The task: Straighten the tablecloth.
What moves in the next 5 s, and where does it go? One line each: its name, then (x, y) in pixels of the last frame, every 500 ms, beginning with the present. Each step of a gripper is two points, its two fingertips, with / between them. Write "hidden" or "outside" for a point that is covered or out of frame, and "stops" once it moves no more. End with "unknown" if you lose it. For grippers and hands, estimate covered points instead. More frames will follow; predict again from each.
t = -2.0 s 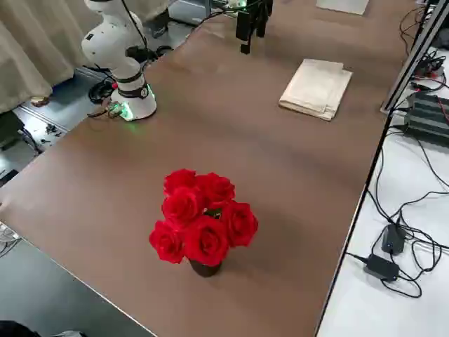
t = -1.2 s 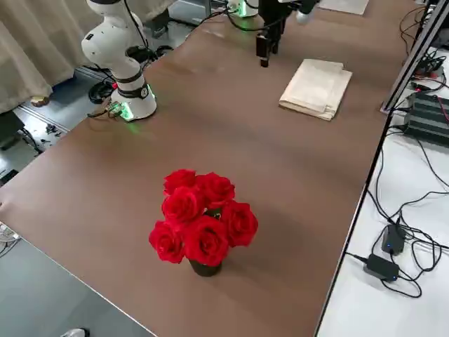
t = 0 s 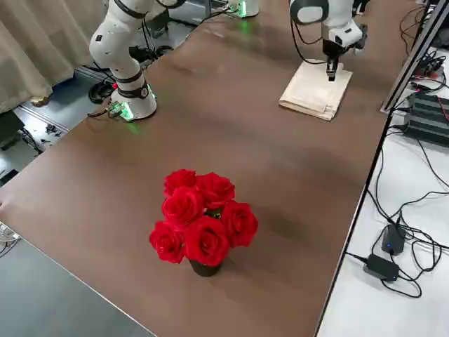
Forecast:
robot's left gripper: (354, 14)/(362, 11) (346, 49)/(350, 45) (341, 69)/(344, 66) (343, 71)/(346, 67) (342, 70)/(345, 66) (340, 70)/(343, 67) (342, 66)/(345, 62) (337, 69)/(340, 65) (339, 67)/(339, 67) (336, 64)/(336, 64) (321, 60)/(321, 60)
robot's right gripper: (332, 79)/(332, 79) (330, 94)/(330, 94) (333, 104)/(333, 104) (332, 110)/(332, 110) stops

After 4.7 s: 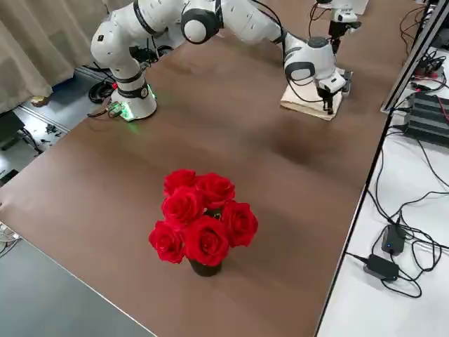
cream tablecloth: (316, 87) (315, 87) (314, 86) (306, 87) (298, 87) (295, 87) stops
robot's left gripper: (331, 61)/(331, 61) (312, 61)/(312, 61) (293, 59)/(294, 59) (280, 56)/(281, 55) (272, 54)/(272, 54) (266, 53)/(269, 52) (267, 50)/(278, 48) (301, 29)/(311, 26) outside outside outside
robot's right gripper: (331, 113)/(331, 112) (331, 113)/(331, 113) (331, 113)/(331, 113) (331, 113)/(331, 113) (331, 113)/(331, 113) (331, 114)/(331, 113) (332, 115)/(333, 113) (333, 115)/(335, 103) (314, 92)/(317, 78) (289, 95)/(295, 80) (285, 104)/(292, 89)

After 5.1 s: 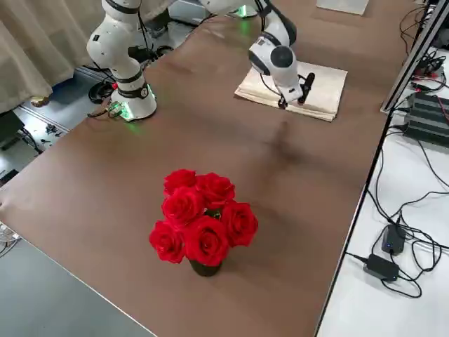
cream tablecloth: (293, 86) (293, 86) (293, 86) (293, 86) (293, 86) (293, 88) (294, 89) (288, 109) (281, 123) (274, 131) (260, 143)
robot's right gripper: (285, 106)/(291, 91) (283, 108)/(289, 94) (285, 108)/(291, 93) (285, 110)/(291, 95) (285, 107)/(291, 93) (287, 102)/(290, 96) (288, 102)/(288, 102) (282, 118)/(282, 118) (272, 133)/(272, 132) (263, 126)/(263, 125) (248, 139)/(248, 138)

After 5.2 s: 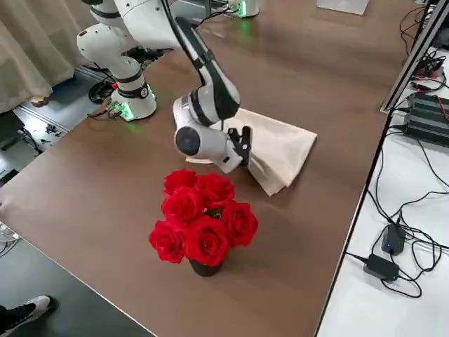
cream tablecloth: (254, 147) (246, 154) (239, 160) stops
robot's right gripper: (240, 149)/(240, 148) (227, 166)/(227, 165) (225, 178)/(225, 165) (233, 178)/(227, 152) (238, 140)/(237, 114) (231, 160)/(235, 136) (222, 170)/(227, 149) (220, 180)/(226, 161) (220, 182)/(225, 164) (220, 183)/(225, 166) (222, 183)/(226, 168)

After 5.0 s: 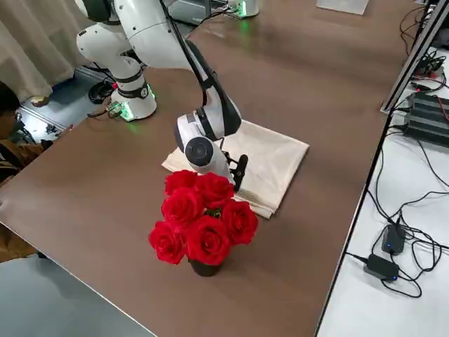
cream tablecloth: (237, 161) (237, 161) (237, 161) (237, 160) (237, 160) (237, 159) (238, 157) (242, 151) (252, 135) (256, 126) (261, 116)
robot's right gripper: (222, 183)/(226, 168) (223, 185)/(227, 172) (224, 185)/(227, 175) (226, 180)/(226, 180) (229, 169)/(229, 168) (237, 149)/(237, 148) (257, 120)/(257, 119) (273, 87)/(273, 87) (279, 59)/(279, 59) (285, 39)/(285, 38) (290, 42)/(295, 32)

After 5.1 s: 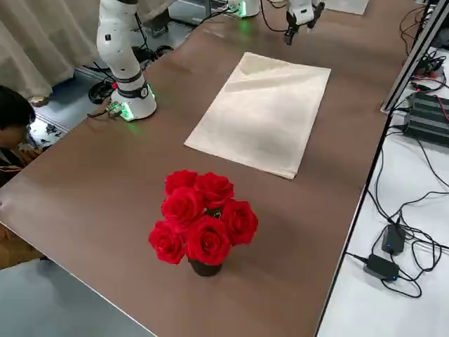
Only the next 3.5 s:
robot's right gripper: (289, 44)/(295, 32) (288, 51)/(297, 34) (280, 60)/(290, 44) (258, 66)/(273, 49) (248, 65)/(263, 48) (247, 62)/(262, 45) stops

